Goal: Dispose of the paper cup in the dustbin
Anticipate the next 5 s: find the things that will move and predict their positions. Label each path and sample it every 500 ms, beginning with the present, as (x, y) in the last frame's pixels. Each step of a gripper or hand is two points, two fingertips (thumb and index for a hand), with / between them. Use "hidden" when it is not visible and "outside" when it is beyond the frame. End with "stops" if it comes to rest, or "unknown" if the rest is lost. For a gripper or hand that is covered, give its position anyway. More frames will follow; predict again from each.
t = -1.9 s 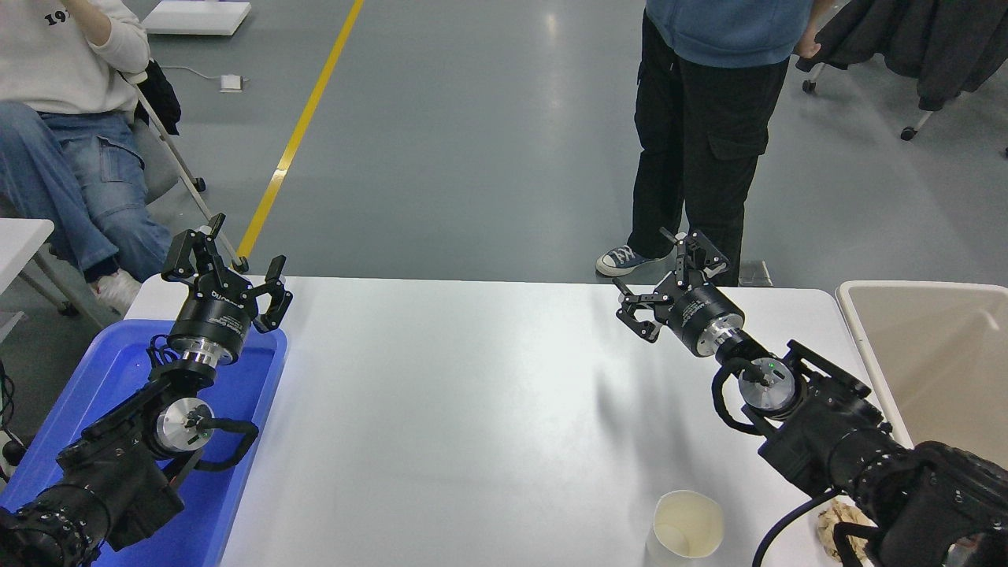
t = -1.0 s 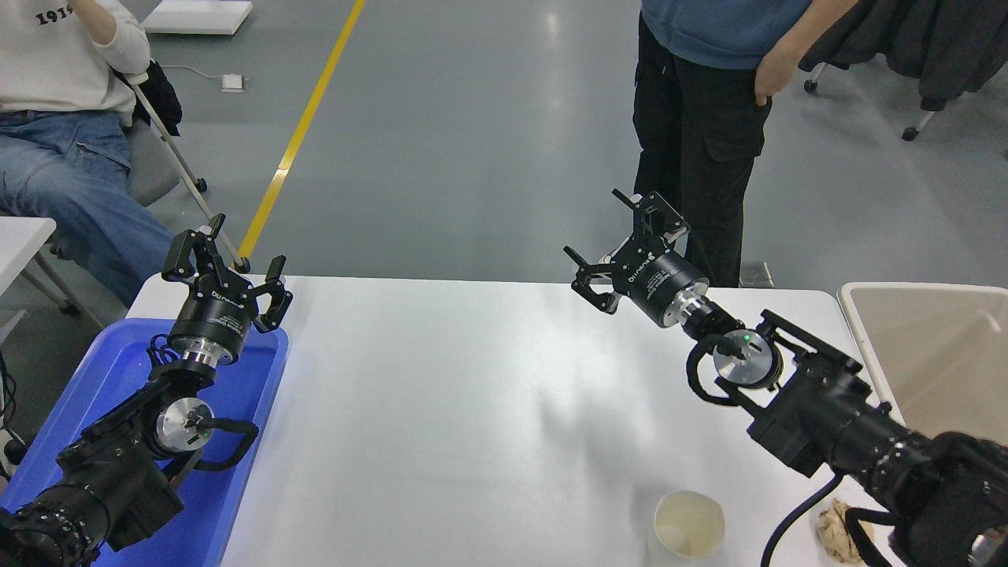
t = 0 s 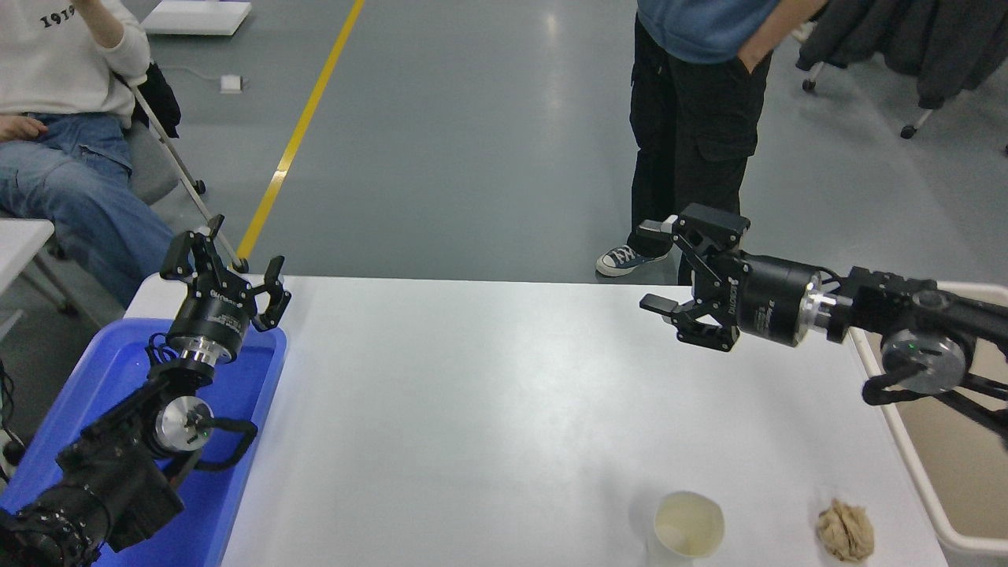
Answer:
silver foil bag: hidden hidden hidden hidden hidden hidden (576, 20) (575, 4) hidden hidden (290, 45)
right gripper: (643, 302)/(641, 230) (750, 377)/(708, 339) (779, 461)/(730, 433) (770, 475)/(721, 452) (762, 502)/(717, 483) (749, 525)/(709, 508) (731, 531)/(698, 515) (716, 529)/(690, 517) (695, 531)/(685, 524) (697, 536)/(692, 532) (713, 524)/(708, 520)
standing person's right hand: (737, 66)/(745, 77) (743, 66)/(751, 77) (745, 66)/(753, 77) (739, 66)/(747, 77) (741, 66)/(749, 77) (736, 68)/(743, 79) (720, 69)/(728, 80) (665, 74)/(670, 86) (616, 80)/(623, 93) (575, 74)/(583, 85) (473, 60)/(482, 69)

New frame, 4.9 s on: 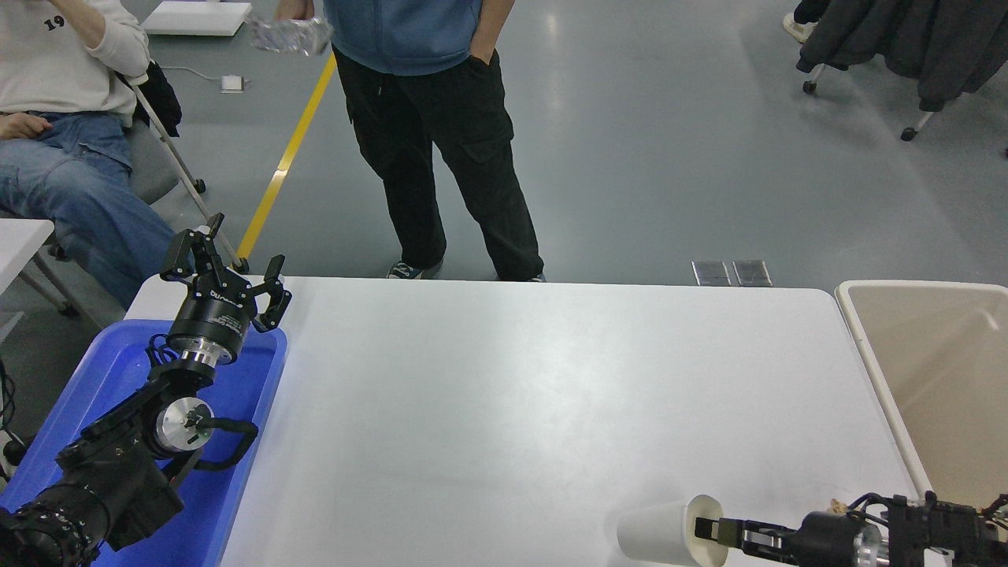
white paper cup: (673, 531) (750, 485) (827, 432) (897, 339) (961, 244) (1002, 224) hidden (1002, 398) (986, 447) hidden hidden
silver foil bag: (288, 35) (301, 102) (313, 96) (318, 32) hidden hidden hidden hidden hidden hidden hidden
right gripper: (701, 531)/(696, 528) (782, 485)/(776, 481) (862, 432)/(855, 428) (934, 345)/(928, 341) (972, 271)/(965, 266) outside outside (988, 471)/(1005, 436) (988, 503)/(1005, 471) (988, 515)/(1002, 494) (962, 419)/(966, 392)
standing person's left hand: (291, 24)/(279, 24) (293, 68)/(283, 65) (295, 95)/(285, 90) outside outside outside outside outside outside outside outside

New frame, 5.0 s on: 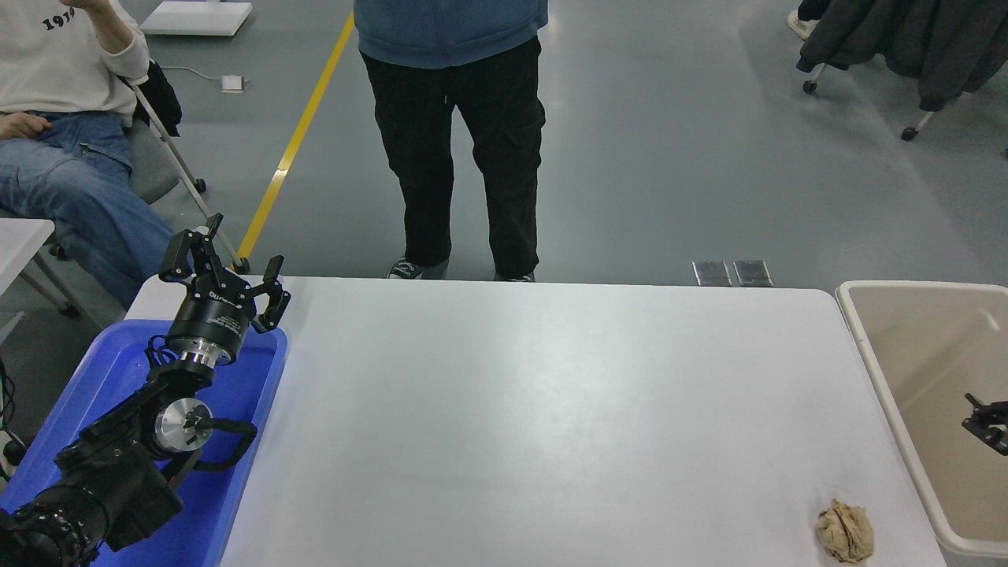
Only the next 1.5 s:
right gripper: (964, 422)/(967, 395) (875, 304)/(933, 247) (758, 271)/(817, 218) (663, 246)/(721, 195)
seated person's right hand: (66, 3)/(77, 2) (107, 3)/(127, 2) (132, 5)/(149, 6) (153, 6)/(167, 9)

